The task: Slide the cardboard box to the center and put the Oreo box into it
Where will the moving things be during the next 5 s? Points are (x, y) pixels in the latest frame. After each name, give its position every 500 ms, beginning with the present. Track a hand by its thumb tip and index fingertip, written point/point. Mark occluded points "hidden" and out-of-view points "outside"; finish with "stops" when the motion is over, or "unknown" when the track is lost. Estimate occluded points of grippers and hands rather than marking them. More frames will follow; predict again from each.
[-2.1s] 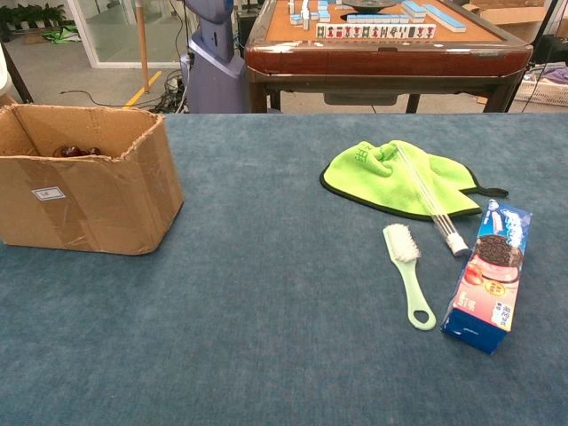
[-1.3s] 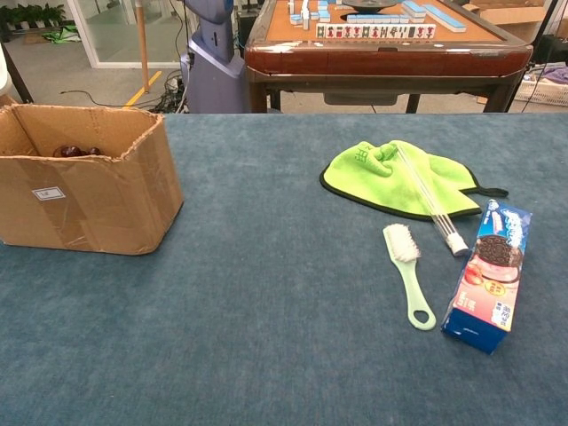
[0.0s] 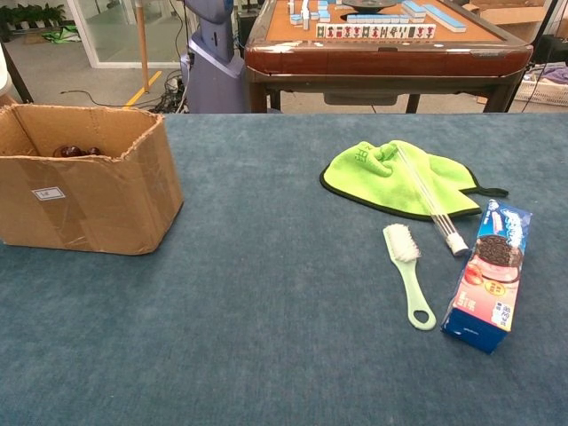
brown cardboard box: (80, 178) (106, 183) (142, 190) (189, 196) (235, 202) (276, 207) (296, 210) stops
bunch of dark grapes: (82, 165) (112, 170) (145, 176) (189, 182) (229, 186) (259, 191) (275, 194) stops
left robot hand: outside (14, 194)/(33, 122) (34, 212)/(66, 130) (70, 221)/(110, 136) (108, 226)/(151, 140) (136, 244)/(186, 151) (132, 244)/(182, 145) (49, 231)/(75, 135) outside outside outside

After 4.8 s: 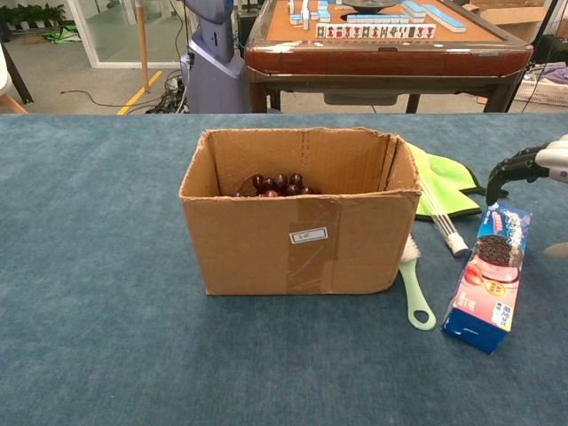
blue and pink Oreo box: (489, 276) (489, 276) (495, 280) (498, 263) (499, 171) (441, 98) (319, 71) (286, 102) (296, 180) stops
right robot hand: (545, 253)/(491, 203) (532, 272)/(475, 226) (525, 278)/(464, 234) (530, 264)/(499, 224) (525, 184)/(500, 130) (474, 132)/(457, 69) (354, 109)/(349, 49) (314, 131)/(305, 80) (326, 124)/(288, 40) (472, 55)/(433, 7) (555, 79)/(503, 36)

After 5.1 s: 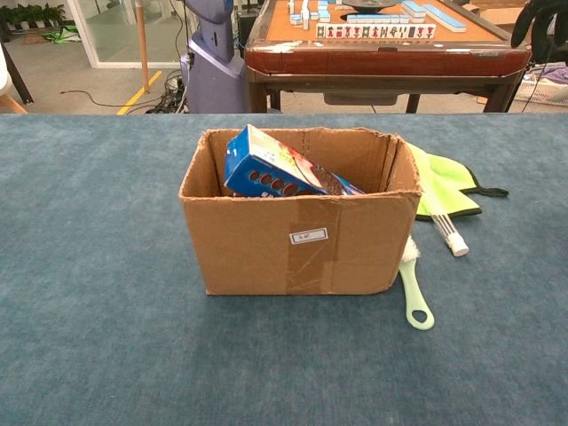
clear test tube with white cap: (430, 200) (430, 200) (430, 200) (430, 200) (430, 200) (433, 199) (439, 198) (442, 197) (440, 198) stops
right robot hand: (566, 89)/(514, 45) (522, 162)/(471, 124) (490, 192)/(439, 160) (469, 217)/(418, 188) (463, 224)/(417, 203) (458, 226)/(419, 210) (456, 226)/(432, 212) (461, 223)/(448, 210) (460, 223)/(438, 210) (451, 226)/(422, 210) (448, 223)/(418, 203)

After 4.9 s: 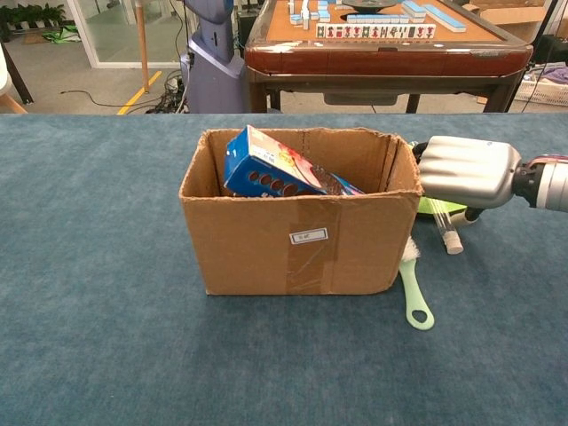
clear test tube with white cap: (435, 197) (440, 198) (446, 182) (469, 145) (451, 86) (395, 40) (347, 45) (348, 78) (351, 155) hidden hidden
right robot hand: (446, 222)/(415, 200) (455, 226)/(430, 217) (453, 214)/(438, 202) (456, 165)/(464, 154) (419, 96)/(433, 83) (355, 27)/(371, 14) (301, 32)/(320, 11) (303, 78)/(321, 57) (336, 147)/(290, 93) (384, 99)/(329, 21) outside

